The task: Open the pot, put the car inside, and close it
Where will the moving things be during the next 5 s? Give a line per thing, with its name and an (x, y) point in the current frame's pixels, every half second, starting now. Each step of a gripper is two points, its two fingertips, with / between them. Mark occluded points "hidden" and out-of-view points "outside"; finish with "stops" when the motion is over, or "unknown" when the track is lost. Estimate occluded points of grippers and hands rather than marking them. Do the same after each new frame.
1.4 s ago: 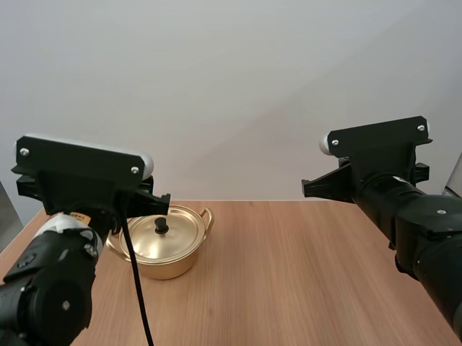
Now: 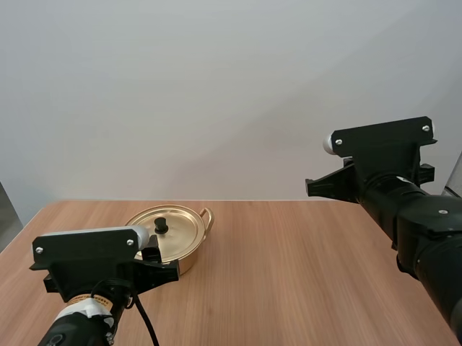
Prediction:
robot's left gripper: (113, 242)/(158, 240) (114, 245)/(156, 242) (135, 243)/(135, 243) stops
robot's right gripper: (349, 168)/(349, 168) (360, 168)/(360, 168) (360, 168)/(360, 168) (354, 167)/(354, 167) (337, 142)/(337, 142) (335, 175)/(335, 175) (335, 210)/(335, 210) (331, 217)/(331, 217) (325, 255)/(325, 255) stops

